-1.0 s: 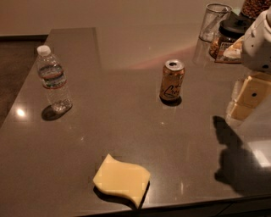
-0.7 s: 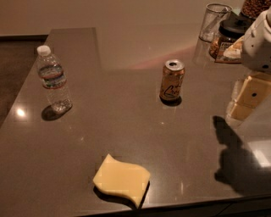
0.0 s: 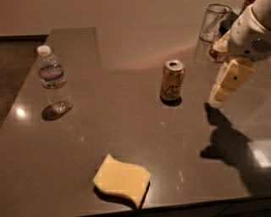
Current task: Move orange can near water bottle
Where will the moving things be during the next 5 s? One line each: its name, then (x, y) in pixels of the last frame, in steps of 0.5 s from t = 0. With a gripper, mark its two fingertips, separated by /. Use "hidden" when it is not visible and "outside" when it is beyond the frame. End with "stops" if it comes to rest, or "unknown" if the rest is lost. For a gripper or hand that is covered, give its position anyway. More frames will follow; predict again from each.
orange soda can: (172, 81) (172, 81) (172, 81) (172, 81) (172, 81) (169, 77) (157, 67) (129, 60) (107, 65) (90, 80) (81, 90)
robot gripper: (214, 105)/(219, 78) (201, 97)/(207, 73) (186, 91)/(194, 69) (177, 89)/(184, 68) (170, 88)/(176, 70) (165, 81)/(169, 69) (154, 69)/(157, 60) (126, 64)/(130, 54) (103, 68)/(108, 59) (85, 84)/(91, 73) (76, 94)/(82, 83)

